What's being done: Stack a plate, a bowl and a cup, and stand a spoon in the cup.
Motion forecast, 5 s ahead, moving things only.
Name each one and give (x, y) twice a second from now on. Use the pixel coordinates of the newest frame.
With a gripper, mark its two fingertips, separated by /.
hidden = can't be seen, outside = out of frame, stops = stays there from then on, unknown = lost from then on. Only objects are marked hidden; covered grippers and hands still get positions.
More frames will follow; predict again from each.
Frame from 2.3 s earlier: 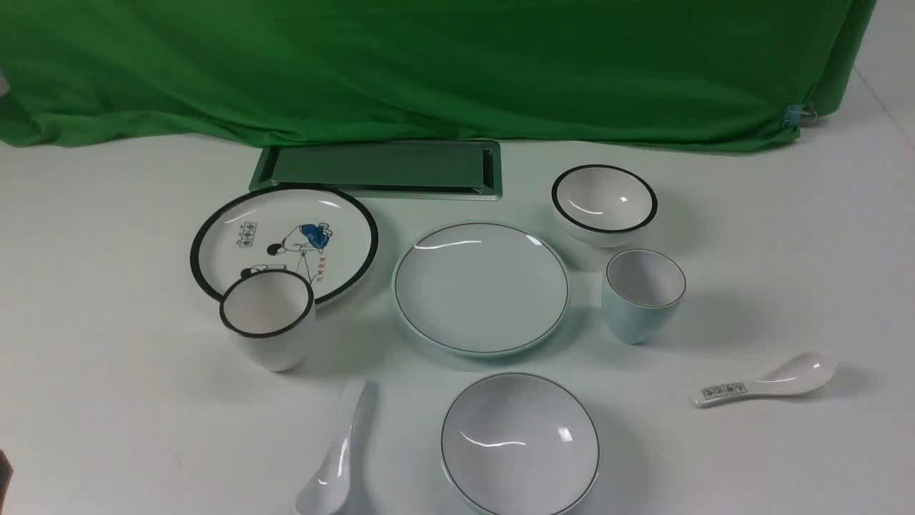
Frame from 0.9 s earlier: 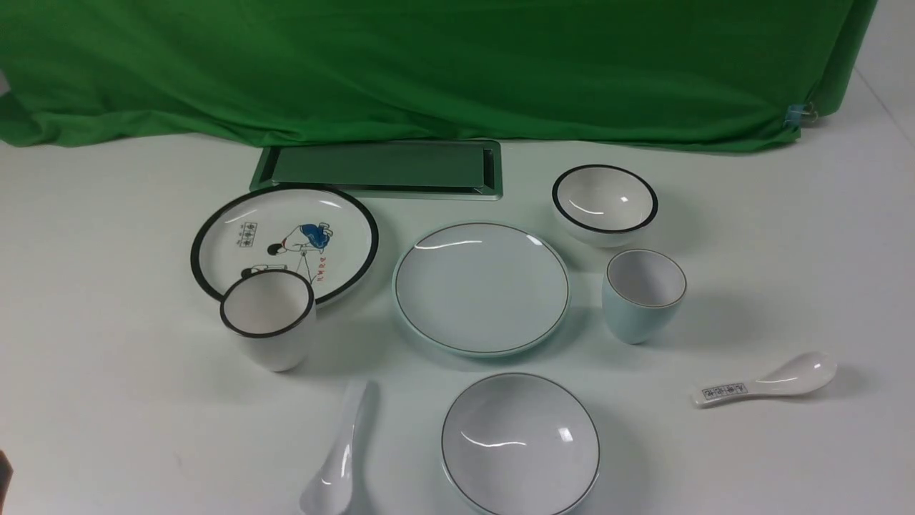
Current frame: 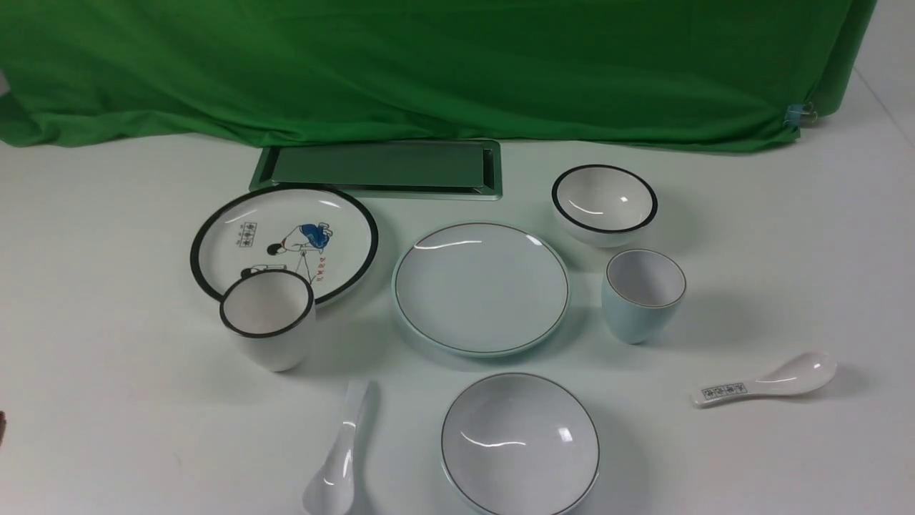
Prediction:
pale blue bowl: (520, 448) (520, 448) (520, 448) (520, 448) (516, 431) (506, 318) (495, 261) (491, 267) stops
pale blue cup: (643, 295) (643, 295) (643, 295) (643, 295) (643, 295) (643, 295) (643, 295) (642, 291) (640, 286) (612, 261) (522, 219)
robot's left gripper: outside outside (304, 408)/(308, 413) (439, 375)/(484, 402) (462, 406)/(470, 411) (444, 209)/(447, 210) (437, 245)/(440, 246) (431, 225)/(442, 227) (362, 131)/(390, 141) (286, 132)/(286, 132) (254, 332)/(255, 332)
robot's right gripper: outside outside (876, 370)/(878, 369) (743, 400)/(745, 398) (743, 398)/(747, 393) (829, 295)/(834, 291) (752, 329)/(755, 327) (721, 253)/(754, 237) (647, 268)/(686, 249) (645, 252)/(652, 248) (520, 207)/(526, 204)

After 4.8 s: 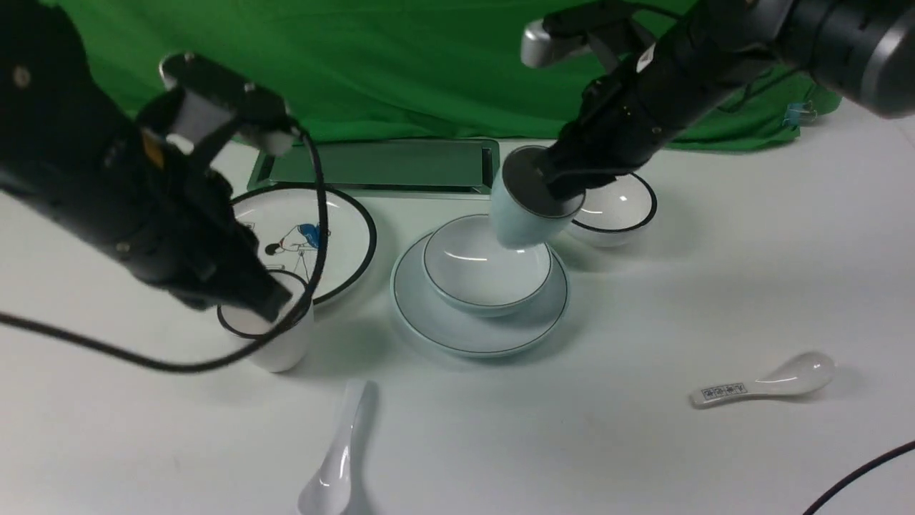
pale blue cup: (535, 197) (502, 250) stops
plain white spoon: (336, 455) (336, 455) (336, 455) (347, 412) (382, 296) (489, 160) (516, 193) (510, 200) (503, 207) stops
robot's left gripper: (250, 284)/(250, 284) (270, 335)/(275, 339) (281, 400)/(333, 423) (337, 395)/(368, 413) (423, 224)/(436, 229) (500, 91)/(513, 93) (527, 144)/(540, 147) (488, 153)/(534, 176) (296, 152)/(320, 166) (177, 397)/(180, 399) (84, 424)/(88, 426)
robot's right gripper: (554, 185)/(561, 182) (518, 235)/(527, 230) (535, 158)/(573, 136) (647, 148)/(682, 121) (708, 169)/(744, 137) (738, 119)/(778, 83) (731, 104)/(771, 68) (734, 105)/(771, 71) (757, 86)/(793, 59) (831, 73)/(853, 58) outside

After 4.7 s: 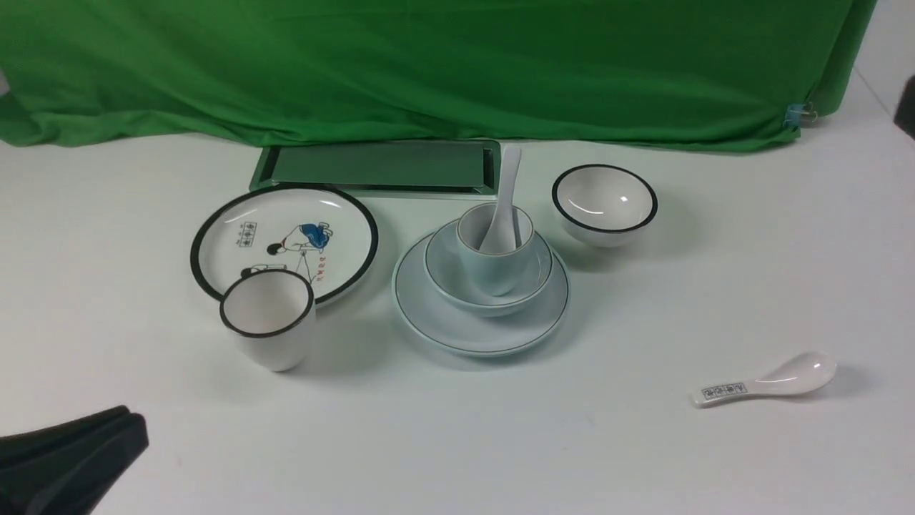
robot's left gripper: (131, 425)/(134, 427) (90, 429)/(94, 431) (90, 429)/(94, 432) (90, 429)/(94, 432) (90, 429)/(94, 432) (91, 429)/(94, 432) (91, 429)/(94, 432) (104, 421)/(108, 423) outside/(4, 427) outside/(5, 467) outside/(4, 466)

